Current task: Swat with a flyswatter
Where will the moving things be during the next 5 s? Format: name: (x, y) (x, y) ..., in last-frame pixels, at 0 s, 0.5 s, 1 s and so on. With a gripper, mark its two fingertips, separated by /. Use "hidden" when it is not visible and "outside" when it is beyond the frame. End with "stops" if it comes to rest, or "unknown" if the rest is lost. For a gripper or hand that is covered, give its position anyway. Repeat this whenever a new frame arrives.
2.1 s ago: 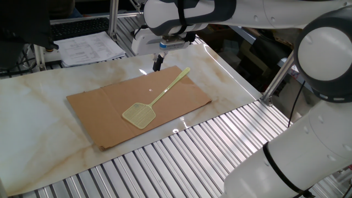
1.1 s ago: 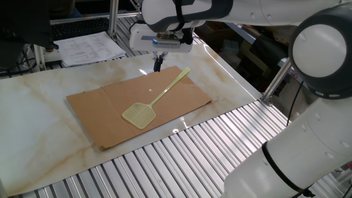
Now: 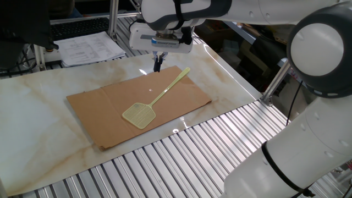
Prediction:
gripper: (157, 71)/(157, 71) (156, 72)/(156, 72) (155, 75)/(155, 75) (156, 78)/(156, 78) (155, 77)/(155, 77) (155, 74)/(155, 74) (155, 75)/(155, 75) (155, 74)/(155, 74) (156, 76)/(156, 76) (159, 76)/(159, 76) (162, 75)/(162, 75)

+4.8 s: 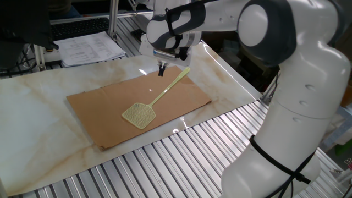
gripper: (160, 76)/(160, 76) (164, 76)/(164, 76) (167, 77)/(167, 77) (168, 81)/(168, 81) (168, 83)/(168, 83) stops

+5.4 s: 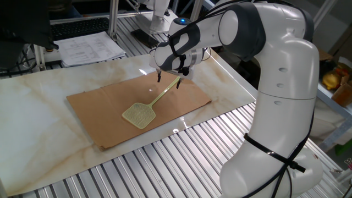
gripper: (168, 85)/(168, 85) (168, 85)/(168, 85) (168, 85)/(168, 85) (175, 89)/(159, 83) (168, 94)/(153, 86) stops

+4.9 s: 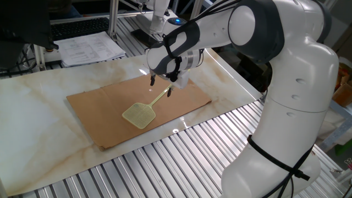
gripper: (168, 95)/(153, 86) (168, 95)/(153, 86) (168, 95)/(153, 86) (168, 95)/(153, 86) (160, 91)/(160, 91) (160, 90)/(160, 90) (160, 90)/(160, 90) (160, 90)/(160, 90) (168, 95)/(153, 85) (170, 93)/(155, 84) (171, 93)/(156, 84)

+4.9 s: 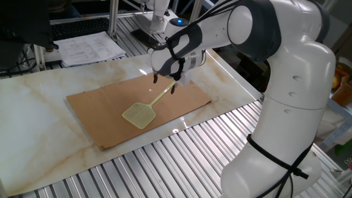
gripper: (170, 94)/(155, 84) (178, 87)/(162, 79) (183, 81)/(168, 73) (183, 81)/(168, 73) (181, 83)/(167, 76) (181, 84)/(167, 76) stops

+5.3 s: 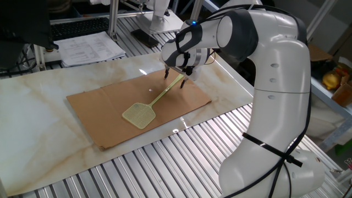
yellow-green flyswatter: (150, 105) (150, 105) (150, 105) (150, 105) (150, 105) (150, 105) (150, 105) (154, 105) (160, 102) (162, 98) (163, 95)
gripper: (181, 87)/(166, 78) (181, 87)/(166, 78) (181, 87)/(166, 78) (181, 87)/(166, 78) (181, 87)/(166, 78) (181, 87)/(166, 78) (174, 83)/(173, 83) (175, 78)/(174, 78) (177, 69)/(176, 69) (178, 65)/(176, 65) (178, 61)/(177, 61)

